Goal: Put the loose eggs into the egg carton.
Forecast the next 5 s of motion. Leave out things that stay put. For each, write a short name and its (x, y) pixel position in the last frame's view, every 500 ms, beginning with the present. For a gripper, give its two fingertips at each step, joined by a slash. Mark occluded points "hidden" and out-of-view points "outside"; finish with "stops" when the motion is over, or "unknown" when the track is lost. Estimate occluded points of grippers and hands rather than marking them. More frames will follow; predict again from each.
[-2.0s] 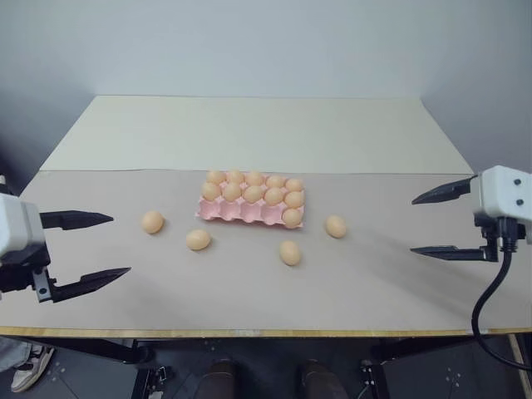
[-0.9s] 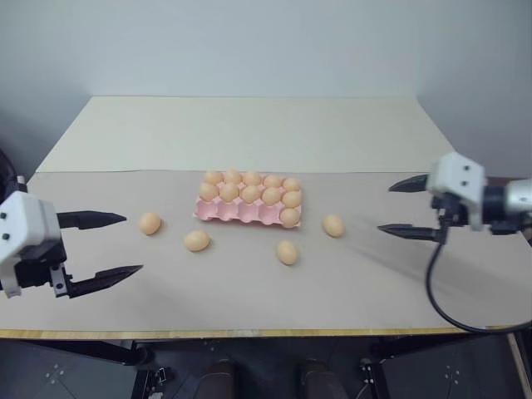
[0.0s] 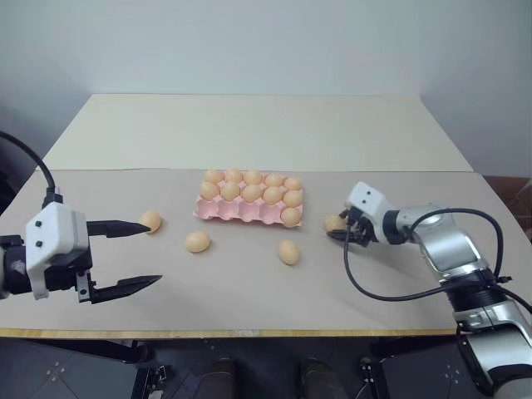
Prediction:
brown egg: (334, 225) (321, 200) (295, 206) (269, 212) stops
brown egg: (288, 253) (288, 253) (288, 253) (288, 253) (288, 253) (288, 253) (288, 253) (288, 251) (285, 244) (267, 230) (249, 216)
left gripper: (151, 229)/(163, 276) (138, 242)/(150, 287) (136, 243)/(149, 288) (135, 244)/(148, 288) (141, 239)/(153, 285) (138, 236)/(150, 281) (138, 244)/(149, 289) stops
right gripper: (339, 214)/(326, 234) (327, 193)/(315, 210) (301, 186)/(288, 211) (275, 179)/(261, 212) (343, 209)/(335, 249) (367, 218)/(359, 259) (305, 226)/(292, 261) (290, 238)/(272, 263) (291, 235)/(277, 250) (272, 208)/(257, 228) (254, 181)/(237, 205)

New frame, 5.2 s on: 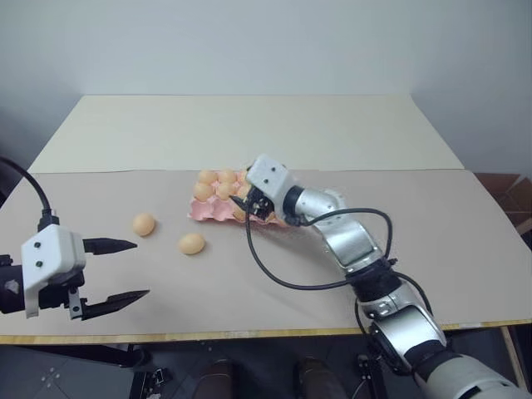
brown egg: (144, 224) (145, 224) (146, 223) (150, 222) (150, 222) (150, 220) (183, 215) (216, 211) (229, 209) stops
left gripper: (138, 245)/(150, 290) (130, 238)/(147, 280) (120, 229)/(142, 268) (105, 203)/(142, 217) (132, 209)/(161, 221) (144, 211)/(165, 218) (178, 198)/(197, 211) (212, 184)/(230, 205) (204, 186)/(219, 212) (149, 207)/(165, 238) (133, 233)/(149, 267)
right gripper: (246, 170)/(229, 196) (268, 191)/(256, 223) (291, 219)/(286, 257) (288, 215)/(282, 252) (291, 211)/(281, 246) (293, 209)/(281, 244) (301, 204)/(287, 239) (310, 200)/(293, 235) (314, 200)/(297, 235) (318, 205)/(303, 241) (324, 215)/(314, 253)

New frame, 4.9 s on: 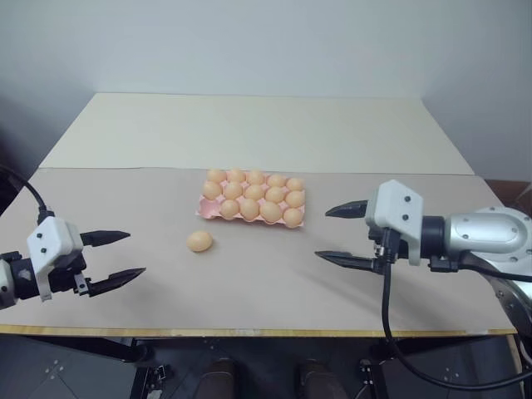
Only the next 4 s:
brown egg: (198, 242) (198, 242) (199, 242) (200, 241) (197, 229) (201, 192) (210, 206) stops
left gripper: (130, 234)/(146, 268) (167, 229)/(184, 261) (199, 228)/(215, 254) (210, 229)/(223, 247) (209, 217)/(218, 231) (206, 172)/(222, 185) (198, 166)/(221, 188) (168, 184)/(189, 214) (139, 208)/(155, 245)
right gripper: (324, 214)/(314, 253) (326, 214)/(314, 251) (328, 211)/(314, 248) (330, 209)/(315, 245) (331, 209)/(316, 244) (331, 208)/(315, 244) (332, 208)/(316, 244) (349, 206)/(334, 242) (373, 204)/(360, 239)

